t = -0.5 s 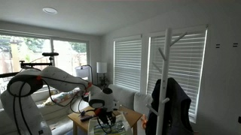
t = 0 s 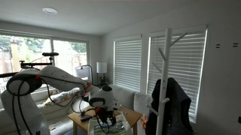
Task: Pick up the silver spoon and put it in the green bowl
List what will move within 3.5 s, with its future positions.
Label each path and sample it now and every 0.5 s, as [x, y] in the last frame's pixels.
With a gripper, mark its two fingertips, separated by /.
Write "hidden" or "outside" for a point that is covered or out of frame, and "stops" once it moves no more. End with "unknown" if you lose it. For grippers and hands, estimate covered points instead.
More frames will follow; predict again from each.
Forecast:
gripper: [113, 126]/[108, 119] [113, 130]/[110, 122] [115, 133]/[113, 127] [116, 132]/[115, 131] [113, 123]/[112, 123] [104, 112]/[103, 111] [104, 107]/[103, 107] [99, 103]/[98, 103]

